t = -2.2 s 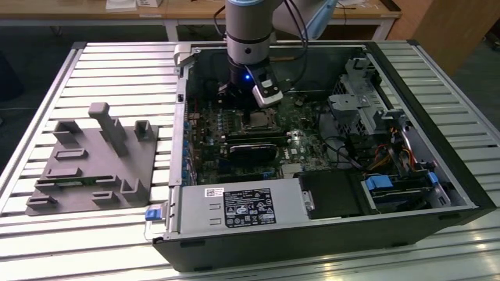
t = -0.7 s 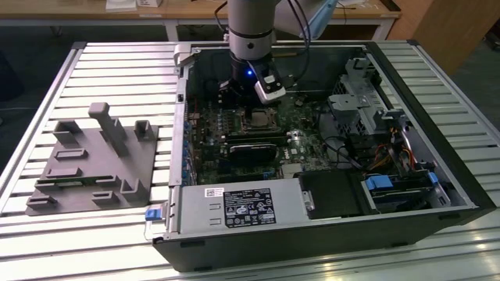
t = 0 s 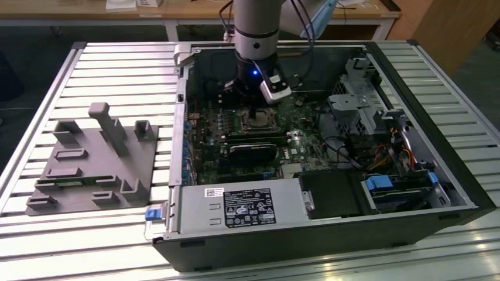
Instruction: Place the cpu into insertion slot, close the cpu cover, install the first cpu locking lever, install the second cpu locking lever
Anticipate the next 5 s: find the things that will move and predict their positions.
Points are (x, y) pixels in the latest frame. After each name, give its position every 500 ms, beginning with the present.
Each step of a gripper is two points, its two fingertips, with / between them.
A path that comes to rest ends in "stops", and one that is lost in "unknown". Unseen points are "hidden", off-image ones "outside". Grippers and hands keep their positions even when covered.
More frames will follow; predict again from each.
gripper: (253, 121)/(253, 121) (257, 121)/(257, 121) (259, 121)/(258, 121) (259, 119)/(259, 119) (259, 116)/(259, 116) (259, 115)/(259, 115) stops

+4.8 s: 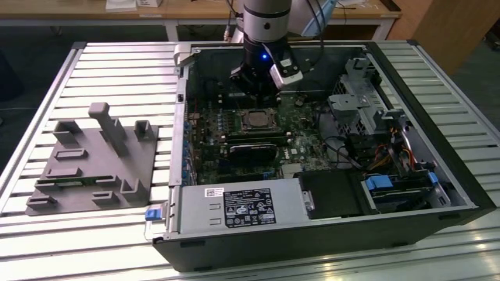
gripper: (260, 111)/(259, 111) (259, 111)/(258, 111) (256, 111)/(256, 111) (252, 112)/(252, 112) (248, 112)/(248, 112) (245, 112)/(245, 112) (241, 112)/(241, 112) (238, 112)/(238, 112) (235, 112)/(234, 112) (233, 110)/(233, 110) (231, 107)/(231, 107)

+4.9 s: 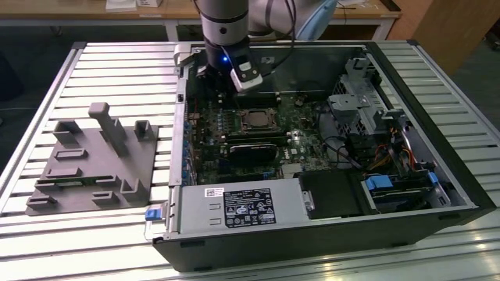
metal cpu locking lever: (235, 99) (236, 99) (237, 99) (238, 99) (240, 99) (246, 101) (253, 103) stops
gripper: (231, 108)/(231, 108) (230, 105)/(230, 105) (229, 103)/(229, 103) (229, 102)/(229, 102) (234, 101)/(234, 101) (241, 101)/(241, 101) (246, 101)/(246, 101) (247, 101)/(247, 101) (247, 102)/(247, 102) (248, 104)/(248, 103) (250, 106)/(250, 106)

